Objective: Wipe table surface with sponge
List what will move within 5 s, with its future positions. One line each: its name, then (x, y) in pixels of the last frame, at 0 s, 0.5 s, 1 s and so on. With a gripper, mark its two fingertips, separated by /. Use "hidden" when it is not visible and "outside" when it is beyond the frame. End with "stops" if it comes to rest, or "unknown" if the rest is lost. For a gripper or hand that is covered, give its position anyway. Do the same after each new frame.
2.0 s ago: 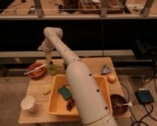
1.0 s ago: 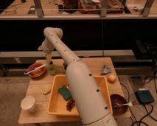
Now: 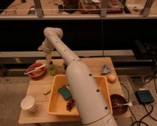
robot's right gripper: (47, 62)/(40, 51) (48, 62)/(40, 50) (47, 62)/(39, 50) (52, 72)/(45, 58) (60, 79)/(55, 63) (61, 80)/(56, 64) (67, 93)/(62, 76) (67, 94)/(63, 78) (67, 94)/(64, 77) (65, 93)/(68, 77) (64, 93)/(68, 78)

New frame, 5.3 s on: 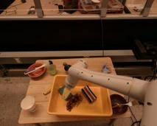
green sponge: (65, 93) (65, 93) (65, 93) (65, 93) (65, 92) (66, 92) (67, 86) (67, 75) (53, 72) (40, 73) (40, 76)
robot's right gripper: (64, 96)/(67, 81) (63, 97)/(68, 82) (63, 99)/(67, 85) (63, 99)/(66, 89) (64, 94)/(64, 92) (63, 96)/(65, 91) (66, 90)/(68, 84) (68, 79)/(69, 73) (54, 74)/(54, 68) (41, 77)/(41, 71) (41, 80)/(40, 75)

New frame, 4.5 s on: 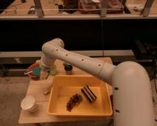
green sponge: (40, 73) (40, 76) (40, 76) (39, 76) (38, 79) (37, 82) (38, 82) (38, 82) (38, 84) (37, 85) (36, 85)
white brush: (36, 69) (36, 69) (36, 69) (36, 69) (36, 70) (36, 73) (37, 74) (39, 73) (40, 73) stops
robot's right gripper: (41, 77)/(41, 71) (41, 80)/(40, 75) (40, 80)/(40, 75) (40, 79)/(40, 75) (38, 82)/(38, 78) (38, 85)/(38, 81) (39, 85)/(38, 81) (38, 85)/(38, 81) (38, 87)/(38, 83) (38, 88)/(38, 83) (36, 87)/(36, 83)

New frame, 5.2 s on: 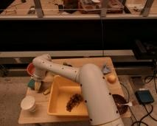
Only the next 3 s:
green sponge: (35, 85) (33, 90) (31, 94) (39, 95) (42, 91) (39, 87) (37, 83)
red bowl: (35, 69) (36, 69) (36, 69) (31, 70) (27, 79) (19, 88) (13, 95)
white brush: (40, 73) hidden hidden hidden hidden hidden (47, 77)
small yellow banana: (47, 91) (47, 91) (47, 91) hidden hidden hidden (50, 79)
robot's right gripper: (36, 87)/(35, 83) (30, 93)/(29, 89) (32, 98)/(32, 93) (39, 97)/(39, 92) (42, 93)/(43, 89) (43, 87)/(43, 83) (36, 85)/(36, 81)

